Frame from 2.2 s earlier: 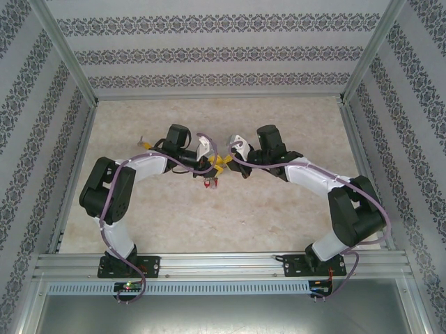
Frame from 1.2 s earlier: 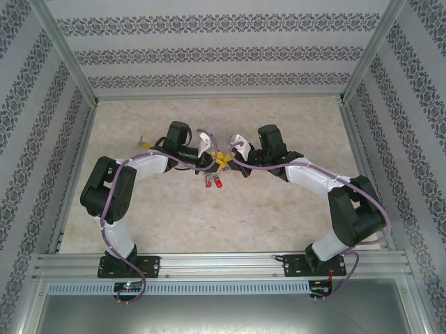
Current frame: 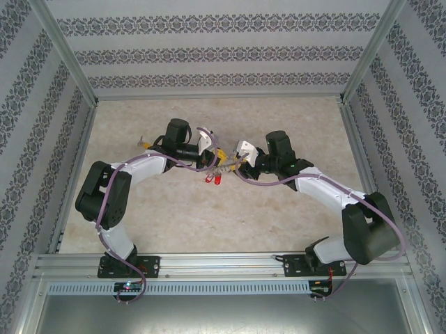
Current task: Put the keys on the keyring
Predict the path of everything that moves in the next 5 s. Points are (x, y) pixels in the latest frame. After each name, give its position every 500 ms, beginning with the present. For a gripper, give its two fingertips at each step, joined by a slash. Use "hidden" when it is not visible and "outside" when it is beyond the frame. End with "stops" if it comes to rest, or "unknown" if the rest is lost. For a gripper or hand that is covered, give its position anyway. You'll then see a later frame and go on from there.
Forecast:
metal keyring with tagged keys: (227, 164) (226, 164) (226, 161) (225, 158) (224, 156) (224, 154) (225, 157) (226, 156) (227, 154) (229, 154) (232, 153)
robot's left gripper: (226, 158)/(226, 158) (227, 159)/(227, 159) (226, 158)/(226, 158) (218, 155)/(218, 162) (219, 152)/(219, 160) (220, 154)/(220, 163) (222, 158)/(223, 165) (222, 157)/(223, 168) (226, 150)/(226, 162) (225, 157)/(225, 158) (226, 154)/(226, 155)
robot's right gripper: (232, 167)/(235, 159) (230, 164)/(232, 157) (227, 159)/(227, 158) (229, 161)/(229, 161) (229, 158)/(229, 158) (230, 158)/(230, 157) (228, 161)/(228, 161) (229, 160)/(229, 160) (229, 158)/(229, 158) (229, 158)/(229, 158) (233, 161)/(235, 151)

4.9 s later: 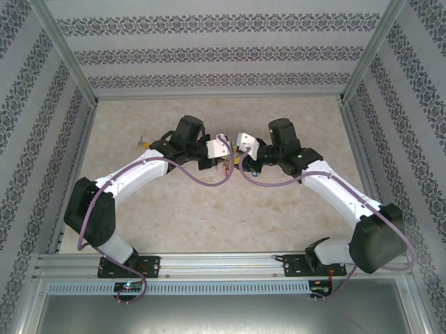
robot's right gripper: (231, 161)/(233, 152) (238, 163)/(241, 156) (233, 162)/(238, 154) (229, 158)/(233, 151) (228, 157)/(232, 150) (227, 154)/(229, 149) (226, 154)/(230, 147) (226, 152)/(229, 145) (225, 153)/(228, 147) (224, 154)/(227, 149) (227, 156)/(231, 150)

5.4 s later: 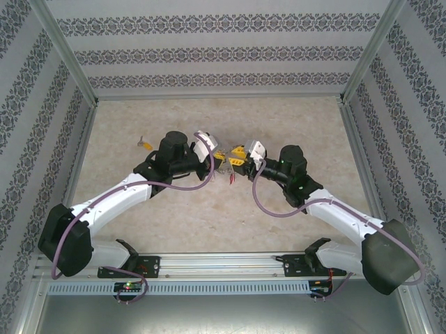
metal keyring with tagged keys: (231, 161) (234, 161) (233, 161) (230, 162) (229, 163) (228, 163) (228, 163) (229, 166) (231, 171) (233, 175) (232, 176)
robot's left gripper: (224, 157)/(224, 158) (223, 157)/(223, 158) (223, 158)/(223, 158) (222, 159)/(223, 159) (221, 159)/(222, 159) (221, 158)/(222, 159) (222, 158)/(222, 159) (222, 160)/(223, 160) (221, 170)/(221, 171) (221, 175)/(221, 175) (222, 177)/(222, 177)
robot's right gripper: (229, 159)/(232, 153) (226, 170)/(230, 160) (227, 159)/(229, 151) (223, 157)/(224, 151) (224, 155)/(224, 154) (226, 154)/(226, 154) (236, 156)/(238, 152) (236, 163)/(241, 152) (237, 167)/(241, 148) (231, 179)/(233, 164) (227, 183)/(227, 178)

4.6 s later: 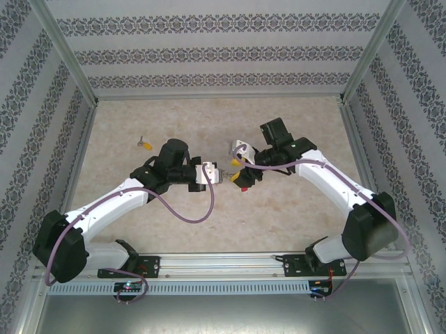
metal keyring with tagged keys: (233, 175) (232, 176) (229, 178) (227, 181) (226, 185) (226, 191) (226, 196) (225, 197) (225, 199) (225, 200) (226, 202)
robot's left gripper: (221, 175)/(221, 176) (222, 176)/(222, 177) (222, 172)/(222, 175) (217, 165)/(218, 174) (213, 160)/(213, 172) (223, 178)/(220, 186) (221, 186)/(219, 192) (215, 181)/(213, 188) (220, 183)/(218, 187) (222, 183)/(219, 191) (224, 186)/(221, 193)
robot's right gripper: (230, 181)/(232, 166) (227, 183)/(228, 178) (228, 177)/(228, 173) (230, 176)/(230, 173) (230, 178)/(231, 175) (229, 187)/(228, 185) (230, 191)/(230, 189) (229, 192)/(228, 190) (228, 194)/(227, 192) stops

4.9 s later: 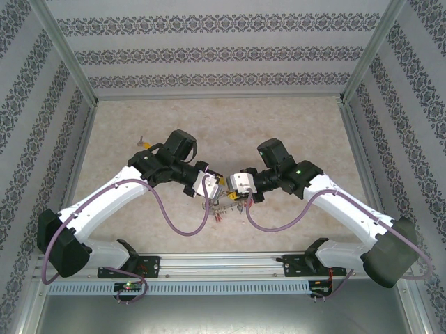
robot's left gripper: (224, 186)/(221, 193) (226, 189)/(223, 195) (230, 186)/(227, 191) (224, 179)/(219, 192) (225, 188)/(221, 198) (226, 195)/(221, 204) (225, 196)/(222, 203) (225, 197)/(223, 202) (225, 196)/(223, 199) (230, 190)/(229, 193) (226, 178)/(223, 188)

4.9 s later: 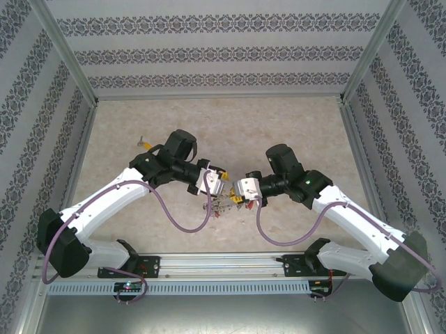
robot's left gripper: (228, 181)/(224, 190) (229, 171)/(225, 184) (233, 178)/(229, 191) (236, 184)/(233, 194) (233, 186)/(232, 190) (232, 189)/(232, 189) (231, 190)/(230, 195) (229, 196)/(229, 196) (227, 193)/(227, 193) (228, 187)/(228, 187) (231, 186)/(230, 193)

